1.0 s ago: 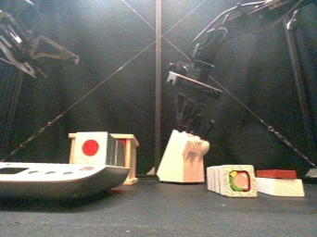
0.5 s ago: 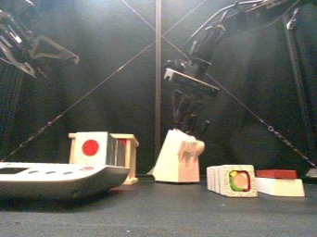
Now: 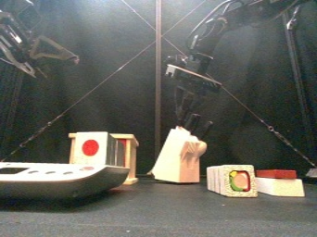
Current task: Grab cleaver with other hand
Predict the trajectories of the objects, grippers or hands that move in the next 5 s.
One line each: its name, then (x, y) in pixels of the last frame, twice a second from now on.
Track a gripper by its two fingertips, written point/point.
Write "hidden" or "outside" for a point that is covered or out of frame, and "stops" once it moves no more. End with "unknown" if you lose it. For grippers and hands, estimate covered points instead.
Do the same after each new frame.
toy cleaver with black handle: (178, 140) (181, 130) (185, 116) (189, 101) (176, 77) (165, 60) (152, 50) (139, 36) (134, 27) stops
robot's left gripper: (75, 58)/(75, 58) (75, 58)/(75, 58) (75, 58)/(75, 58) (75, 58)/(75, 58) (76, 53)/(76, 53) (76, 37)/(72, 31) (90, 52)/(78, 34) (97, 44)/(85, 25) (102, 40)/(91, 20) (103, 35)/(93, 21) (100, 31)/(97, 25)
robot's right gripper: (174, 111)/(182, 113) (178, 103)/(186, 105) (183, 89)/(190, 92) (188, 71)/(195, 74) (194, 50)/(200, 56) (189, 33)/(191, 43) (183, 26)/(185, 35) (170, 0)/(172, 12) outside/(166, 4) stops

